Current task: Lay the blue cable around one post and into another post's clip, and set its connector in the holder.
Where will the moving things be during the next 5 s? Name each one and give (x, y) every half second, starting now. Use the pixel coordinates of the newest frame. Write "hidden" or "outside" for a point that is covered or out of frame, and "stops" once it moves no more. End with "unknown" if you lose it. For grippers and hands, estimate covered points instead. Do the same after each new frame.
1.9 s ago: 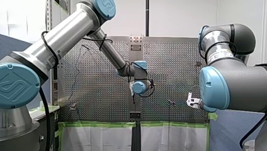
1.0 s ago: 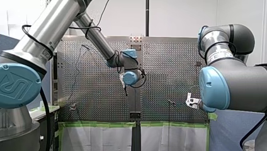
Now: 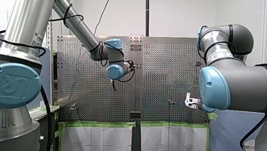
blue cable with connector: (121, 76) (122, 80) (122, 80) (122, 80) (122, 79) (122, 78) (123, 78) (124, 77) (126, 76) (128, 76) (129, 76)
robot's left gripper: (132, 65) (126, 73) (120, 79) (113, 88) (111, 89) (111, 88) (110, 88) (110, 88) stops
robot's right gripper: (193, 102) (193, 102) (192, 102) (191, 102) (191, 102) (193, 100) (187, 91) (179, 79) (180, 70) (184, 62) (193, 59)

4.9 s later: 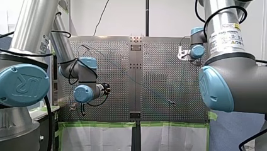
robot's left gripper: (108, 88) (107, 89) (106, 89) (104, 91) (103, 91) (101, 92) (100, 92) (100, 92) (99, 92) stops
robot's right gripper: (190, 58) (198, 62) (201, 62) (201, 63) (199, 67) (197, 67) (198, 63) stops

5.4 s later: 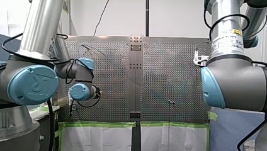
robot's right gripper: (199, 63) (200, 64) (199, 65) (199, 63) (199, 64) (199, 64) (199, 64) (199, 63) (200, 64) (202, 64) (206, 64)

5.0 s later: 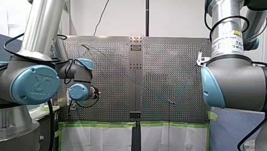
robot's left gripper: (96, 93) (95, 93) (96, 94) (95, 94) (96, 92) (100, 85) (100, 85) (100, 85) stops
robot's right gripper: (206, 64) (210, 68) (207, 65) (198, 65) (187, 63) (176, 64) (165, 71) (153, 71) (149, 76) (145, 82) (142, 84)

